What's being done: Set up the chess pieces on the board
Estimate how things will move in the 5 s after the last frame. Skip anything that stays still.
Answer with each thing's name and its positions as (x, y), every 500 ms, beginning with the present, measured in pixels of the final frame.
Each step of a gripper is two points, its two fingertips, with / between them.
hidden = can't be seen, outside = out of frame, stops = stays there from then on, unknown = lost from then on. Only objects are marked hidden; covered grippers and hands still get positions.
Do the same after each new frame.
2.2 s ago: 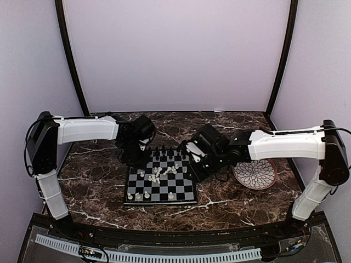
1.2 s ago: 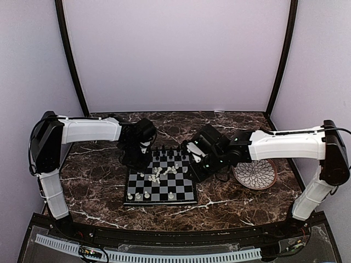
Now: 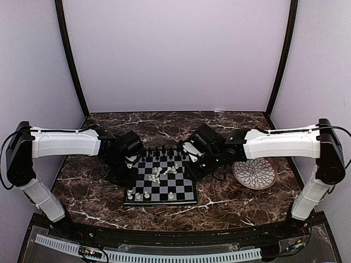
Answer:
white pawn: (150, 178) (150, 178) (150, 178) (150, 178) (150, 178) (150, 178) (150, 178) (144, 183) (136, 190) stops
robot's left gripper: (130, 188)/(131, 188) (131, 188)/(132, 189) (129, 188)/(134, 189) (137, 171)/(144, 172) (148, 173)/(153, 174) (148, 175)/(153, 176) (148, 177)/(152, 177) (145, 176)/(147, 177) (135, 188)/(136, 188) (136, 189)/(137, 189) (138, 188)/(139, 188)

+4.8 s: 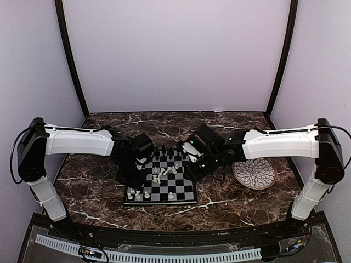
white pawn: (156, 170) (156, 170) (156, 170) (156, 170) (156, 170) (154, 172) (150, 177) (146, 183) (145, 186) (146, 187) (145, 189)
robot's left gripper: (137, 189)/(139, 189) (138, 187)/(140, 187) (136, 186)/(141, 187) (147, 167)/(153, 168) (151, 166)/(157, 167) (152, 167)/(157, 168) (153, 167)/(154, 167) (143, 179)/(144, 179) (146, 183)/(147, 184) (146, 185)/(147, 186) (145, 188)/(147, 188)

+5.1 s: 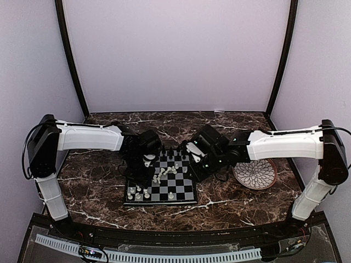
white pawn: (175, 172) (175, 172) (175, 172) (175, 172) (175, 172) (175, 172) hidden (185, 171) (187, 186) stops
robot's left gripper: (145, 188)/(147, 188) (146, 188)/(147, 188) (145, 183)/(151, 184) (145, 163)/(153, 165) (145, 158)/(153, 160) (145, 159)/(152, 160) (145, 159)/(153, 161) (147, 160)/(155, 161) (150, 164)/(157, 164) stops
robot's right gripper: (188, 176)/(193, 173) (188, 176)/(193, 173) (187, 175)/(192, 171) (175, 162)/(180, 159) (174, 171)/(180, 168) (172, 170)/(175, 168) (175, 171)/(177, 171) (186, 171)/(187, 170) (187, 186)/(189, 185) stops

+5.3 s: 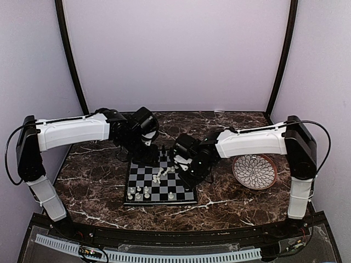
white pawn: (173, 169) (173, 169) (173, 169) (173, 169) (173, 169) (174, 169) (180, 173) (179, 181) (178, 187) stops
robot's left gripper: (150, 165)/(157, 166) (147, 163)/(155, 164) (143, 162)/(151, 163) (141, 162)/(149, 163) (141, 162)/(149, 163) (142, 162)/(150, 163) (142, 163)/(150, 164) (143, 163)/(151, 165) stops
robot's right gripper: (185, 187)/(189, 184) (175, 168)/(180, 165) (172, 165)/(176, 163) (172, 167)/(175, 165) (172, 167)/(174, 165) (173, 167)/(174, 166) (179, 171)/(180, 170) (178, 179)/(179, 178) (178, 184)/(178, 184) (178, 185)/(179, 184) (176, 184)/(180, 181)

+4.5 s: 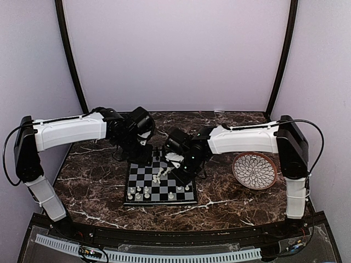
white pawn: hidden hidden (178, 166) (178, 166) (179, 166) (175, 181) (172, 187) (171, 189) stops
robot's left gripper: (143, 164)/(151, 165) (144, 165)/(152, 166) (143, 165)/(151, 166) (141, 165)/(149, 167) (140, 164)/(148, 165) (140, 166)/(148, 168) (138, 168)/(146, 169) (135, 170)/(143, 170) (134, 170)/(142, 171) (136, 170)/(144, 170) (159, 163)/(164, 164)
robot's right gripper: (178, 185)/(179, 184) (176, 182)/(179, 180) (178, 159)/(184, 156) (176, 164)/(182, 161) (178, 163)/(179, 163) (176, 175)/(176, 174) (172, 185)/(172, 184) (170, 187)/(170, 186) (170, 187)/(171, 186) (168, 185)/(172, 181) (187, 161)/(191, 158)

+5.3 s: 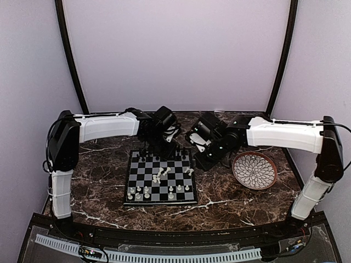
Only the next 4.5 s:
tall white chess piece: (167, 171) (166, 172) (166, 173) hidden hidden hidden hidden (170, 160) hidden hidden
robot's left gripper: (168, 157)/(174, 160) (162, 164)/(170, 167) (159, 168)/(166, 172) (160, 172)/(167, 176) (162, 172)/(167, 176) (164, 174)/(166, 175) (166, 165)/(168, 166) (168, 164)/(169, 165) (171, 164)/(172, 165) (172, 164)/(174, 165)
robot's right gripper: (198, 166)/(202, 163) (201, 167)/(205, 164) (198, 168)/(203, 165) (197, 170)/(201, 167) (196, 172)/(201, 169) (196, 172)/(201, 169) (189, 164)/(194, 162) (179, 152)/(185, 157) (173, 159)/(177, 163) (173, 158)/(174, 160)

